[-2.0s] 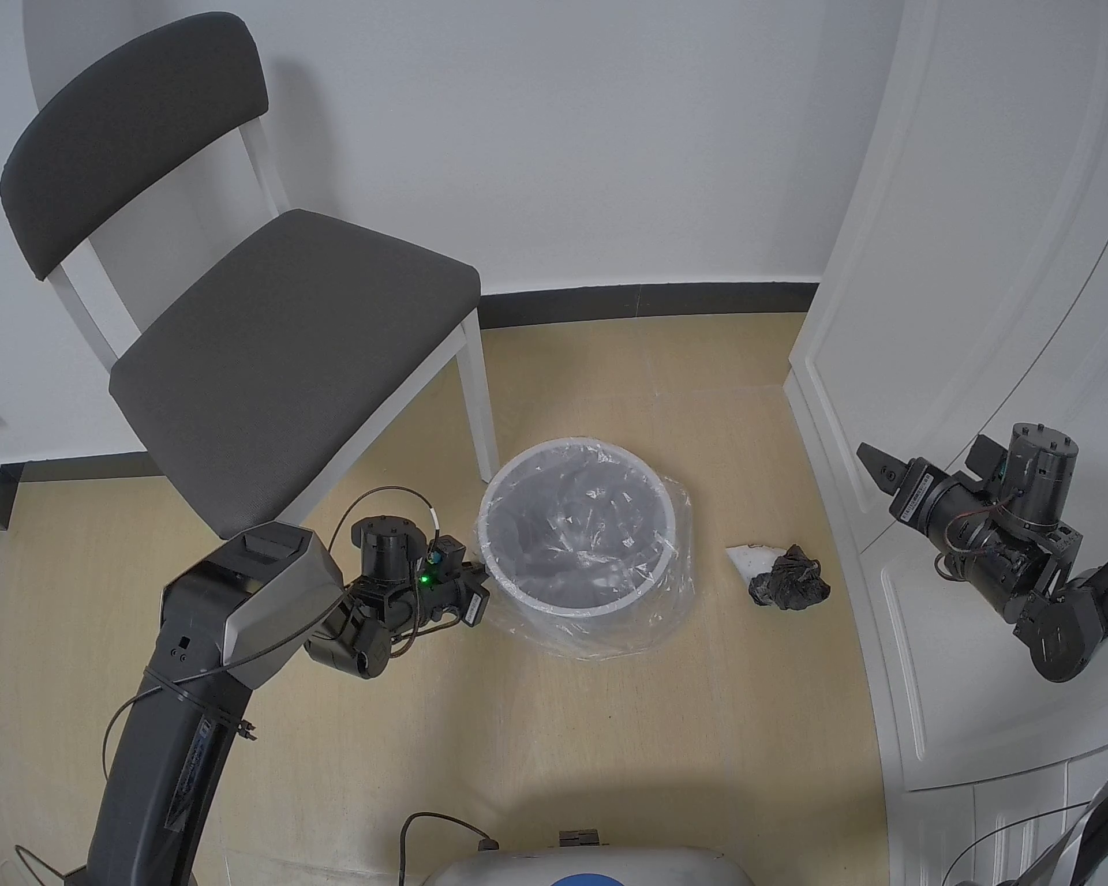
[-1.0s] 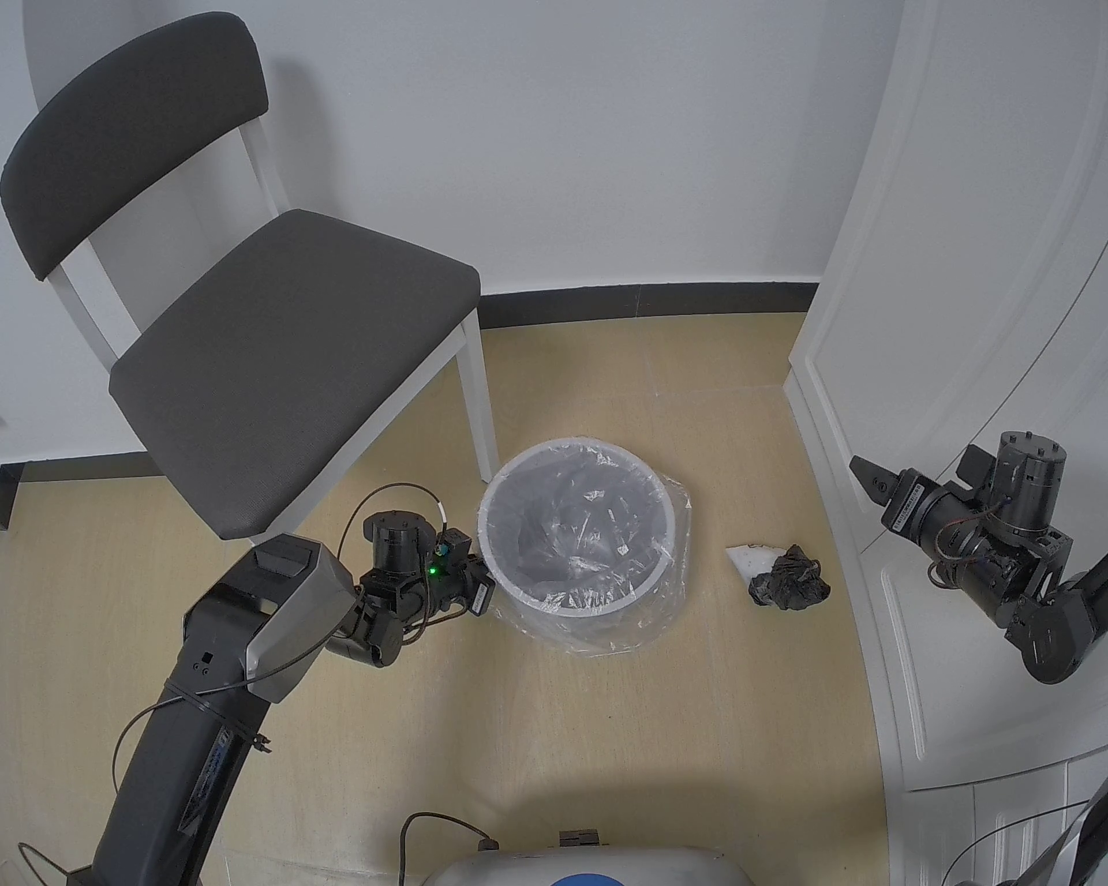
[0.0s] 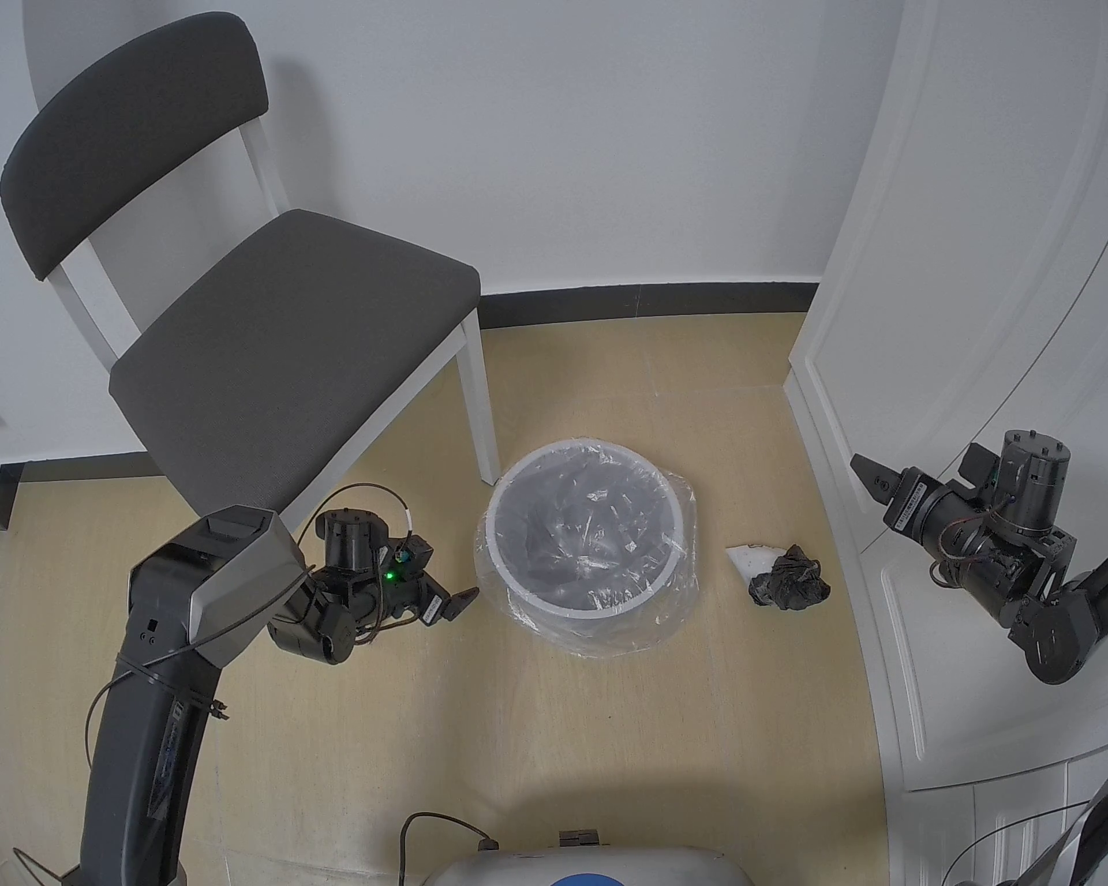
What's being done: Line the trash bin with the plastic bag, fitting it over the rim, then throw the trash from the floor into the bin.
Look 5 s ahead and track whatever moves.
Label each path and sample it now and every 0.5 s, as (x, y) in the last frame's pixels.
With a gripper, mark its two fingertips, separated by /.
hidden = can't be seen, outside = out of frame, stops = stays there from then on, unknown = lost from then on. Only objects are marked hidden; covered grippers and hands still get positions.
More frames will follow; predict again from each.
robot's left gripper: (424, 546)/(473, 591) (421, 520)/(474, 561) (437, 519)/(489, 559) (456, 527)/(509, 565) (421, 549)/(473, 591) (408, 540)/(466, 593) (428, 522)/(505, 579) (457, 507)/(551, 554) (440, 503)/(539, 543) (396, 497)/(500, 535) (389, 492)/(493, 529)
robot's right gripper: (858, 462)/(919, 493) (857, 464)/(917, 495) (857, 465)/(917, 495) (854, 468)/(915, 499) (856, 467)/(916, 497) (864, 463)/(926, 489) (865, 493)/(930, 511) (828, 505)/(890, 529) (772, 416)/(824, 454) (724, 480)/(767, 519) (704, 512)/(751, 545)

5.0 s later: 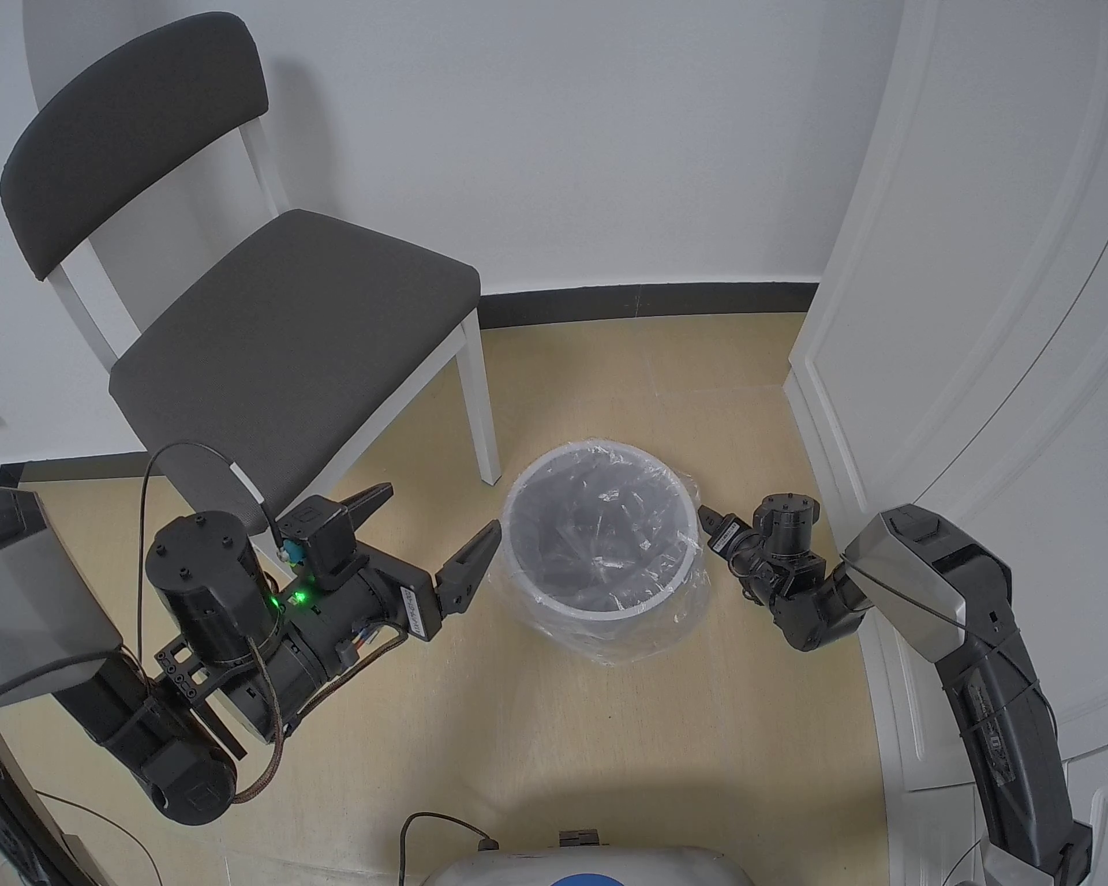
robot's right gripper: (704, 512)/(751, 545) (693, 557)/(745, 581) (699, 524)/(749, 552) (710, 515)/(757, 547) (705, 540)/(749, 567) (690, 563)/(739, 586) (688, 578)/(742, 599) (687, 572)/(742, 594) (710, 555)/(763, 578) (717, 560)/(775, 576) (697, 591)/(760, 598)

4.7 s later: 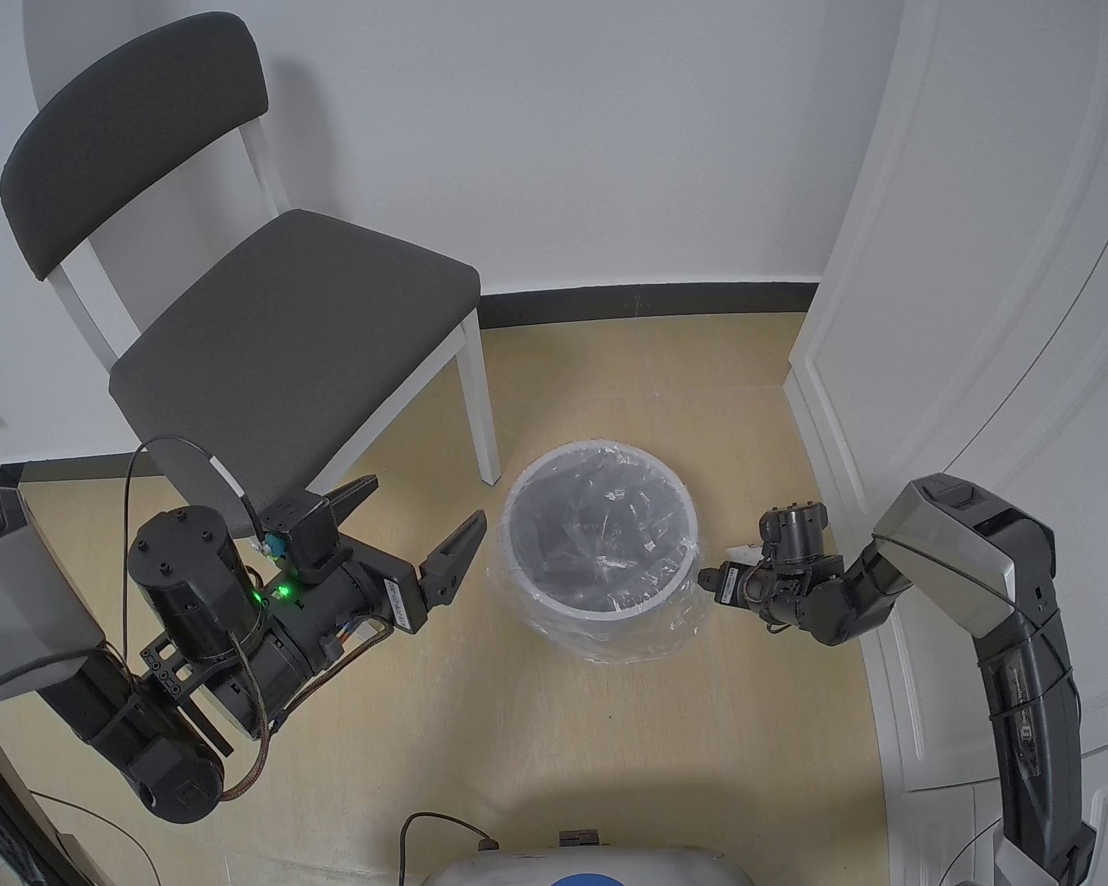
robot's left gripper: (374, 484)/(478, 519) (375, 480)/(479, 516) (374, 480)/(478, 516) (373, 478)/(477, 514) (368, 470)/(474, 505) (367, 471)/(473, 506) (366, 471)/(472, 506) (362, 463)/(468, 499) stops
robot's right gripper: (700, 577)/(760, 588) (708, 586)/(772, 589) (720, 586)/(785, 583) (713, 603)/(777, 599) (703, 580)/(765, 593) (681, 587)/(742, 607) (685, 589)/(746, 606) (724, 560)/(791, 562) (776, 522)/(838, 528) (774, 549)/(832, 555) (770, 569)/(827, 575)

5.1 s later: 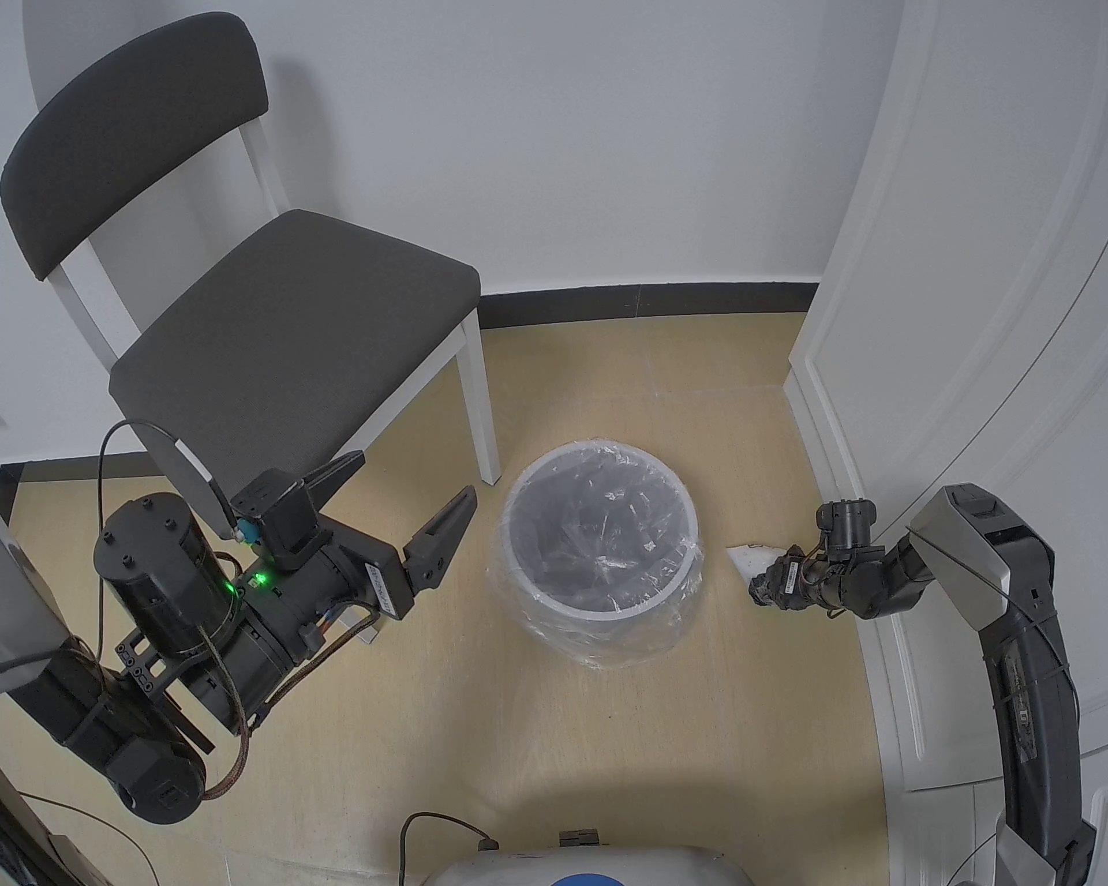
crumpled black plastic bag: (789, 580) (788, 580) (783, 578) (783, 578) (779, 571) (778, 507) (734, 461) (687, 469) (651, 452) (638, 482) (648, 509)
white printed wrapper: (762, 564) (762, 564) (760, 562) (760, 562) (754, 555) (752, 486) (682, 435) (623, 465) (599, 467) (594, 498) (604, 528)
robot's left gripper: (361, 460)/(468, 496) (362, 462)/(470, 498) (363, 462)/(470, 498) (361, 458)/(468, 494) (361, 457)/(469, 494) (358, 453)/(467, 491) (353, 445)/(463, 485) (343, 437)/(453, 475) (328, 423)/(438, 458) stops
robot's right gripper: (772, 573)/(828, 581) (761, 576)/(815, 589) (757, 575)/(809, 589) (757, 575)/(809, 590) (781, 582)/(787, 583) (794, 512)/(800, 514) (749, 443)/(756, 443) (688, 485)/(695, 478) (657, 454)/(659, 445) (638, 496)/(639, 488) (655, 522)/(656, 514)

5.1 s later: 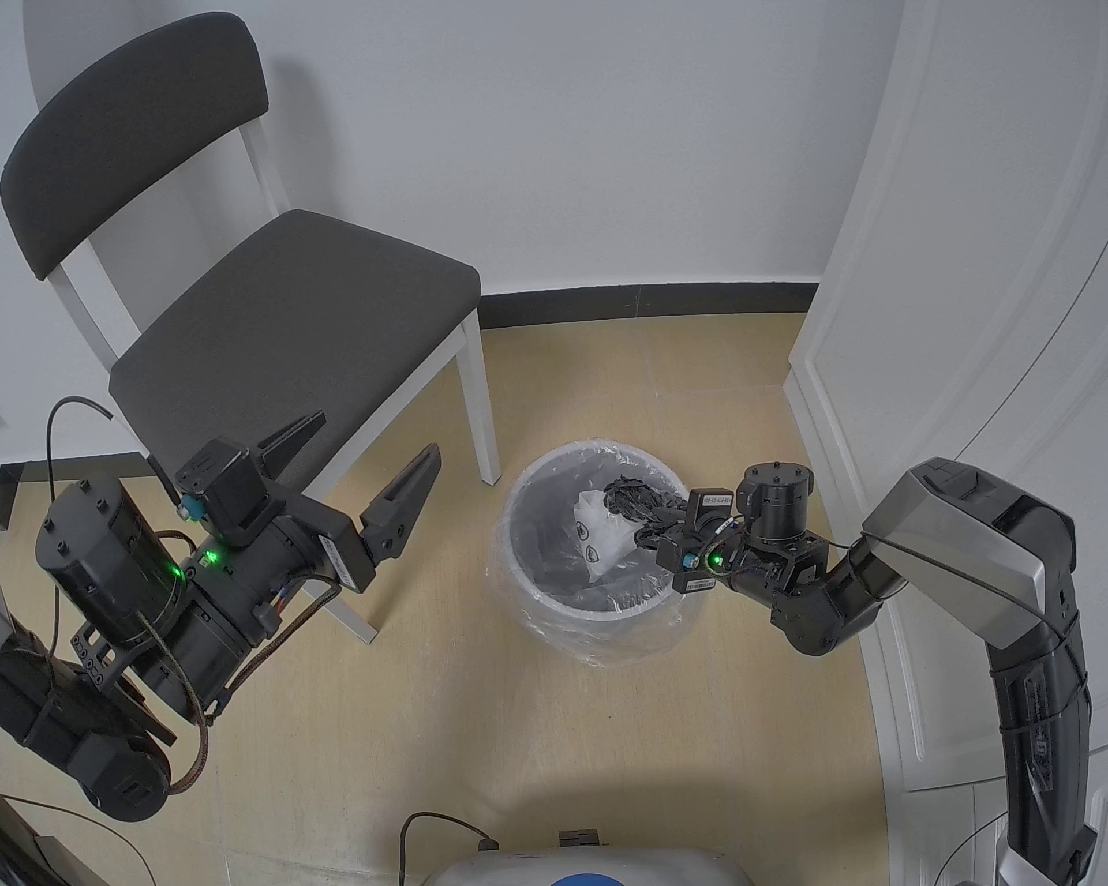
crumpled black plastic bag: (651, 514) (634, 520) (616, 525) (602, 530) stops
white printed wrapper: (606, 533) (605, 544) (605, 554) stops
robot's left gripper: (320, 419)/(432, 454) (320, 418)/(430, 453) (319, 418)/(430, 453) (319, 417)/(431, 454) (222, 294)/(332, 295) (71, 271)/(160, 242) outside outside outside outside/(26, 702) (28, 733)/(98, 759)
robot's right gripper: (655, 523)/(656, 515) (639, 544)/(653, 465) (641, 524)/(658, 443) (678, 477)/(735, 411) (808, 320)/(890, 321) (980, 221)/(1048, 268) outside outside outside outside (1064, 721)/outside

